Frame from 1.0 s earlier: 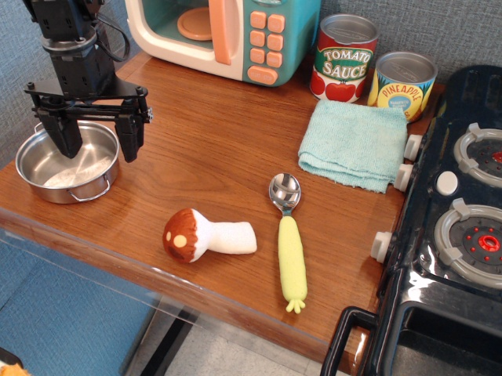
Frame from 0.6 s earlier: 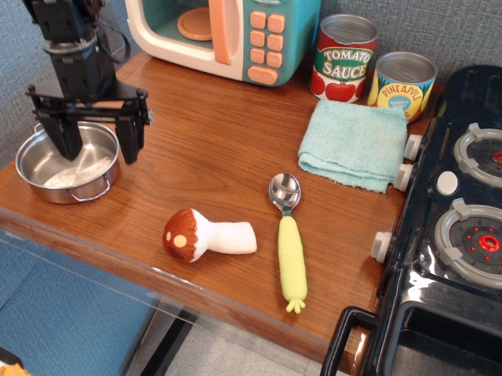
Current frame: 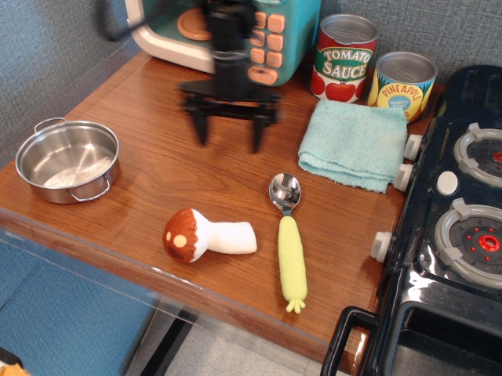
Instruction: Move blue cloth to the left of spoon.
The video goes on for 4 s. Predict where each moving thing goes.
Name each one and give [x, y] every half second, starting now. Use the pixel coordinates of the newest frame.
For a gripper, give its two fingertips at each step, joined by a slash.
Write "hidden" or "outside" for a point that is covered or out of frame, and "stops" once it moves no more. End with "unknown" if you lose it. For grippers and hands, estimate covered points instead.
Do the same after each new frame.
light blue folded cloth: [355, 144] [355, 144] [355, 144] [355, 144] [356, 143] [331, 146] [260, 142] [230, 141] [229, 141]
black robot gripper: [202, 144]/[256, 152] [285, 138]/[337, 150] [289, 128]/[341, 141] [291, 136]/[340, 150] [296, 142]/[340, 156] [269, 138]/[312, 157] [200, 136]/[240, 152] [173, 116]/[214, 130] [166, 84]/[212, 99]

